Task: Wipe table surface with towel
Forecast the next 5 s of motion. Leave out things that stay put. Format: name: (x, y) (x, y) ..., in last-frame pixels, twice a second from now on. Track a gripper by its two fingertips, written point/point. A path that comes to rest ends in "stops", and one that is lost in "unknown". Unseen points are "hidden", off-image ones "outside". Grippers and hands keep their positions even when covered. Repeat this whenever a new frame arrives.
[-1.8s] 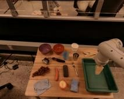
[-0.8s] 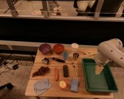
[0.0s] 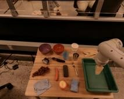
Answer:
robot's right gripper: (97, 73)/(93, 58) (97, 73)/(93, 58) (97, 73)/(93, 58) (97, 73)/(93, 58) (97, 73)/(93, 58) (94, 74)/(91, 60) (88, 76)/(85, 62) (80, 79)/(75, 65) (72, 84)/(67, 69) (64, 87)/(59, 72) (64, 87)/(59, 72)

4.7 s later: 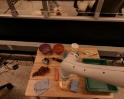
robot's right gripper: (64, 87)/(59, 72) (64, 88)/(59, 72) (56, 91)/(50, 75) (48, 92)/(42, 77) (45, 93)/(39, 78) (41, 94)/(36, 80) (42, 93)/(37, 79) (43, 93)/(38, 80) stops

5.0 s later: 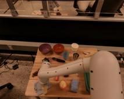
blue-gray towel: (42, 86) (42, 87) (42, 87) (42, 87) (42, 88) (43, 87) (43, 86) (41, 86) (37, 87) (36, 90) (38, 88)
robot's right gripper: (44, 93)/(39, 81) (43, 91)/(39, 83) (42, 89)/(41, 85) (41, 87)/(41, 86) (42, 87)/(41, 87) (42, 86)/(42, 85) (43, 85)/(42, 84) (41, 84)/(40, 84) (36, 86)/(36, 85) (34, 90)/(34, 89) (39, 87)/(39, 86)

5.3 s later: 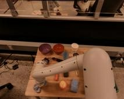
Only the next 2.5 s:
blue-gray towel: (40, 86) (35, 88) (38, 88) (40, 86) (37, 86) (35, 89)
robot's right gripper: (39, 86)/(39, 85) (33, 87)/(33, 86) (37, 89)/(37, 88) (41, 85)/(41, 84) (34, 85)/(34, 85) (36, 89)/(36, 88)

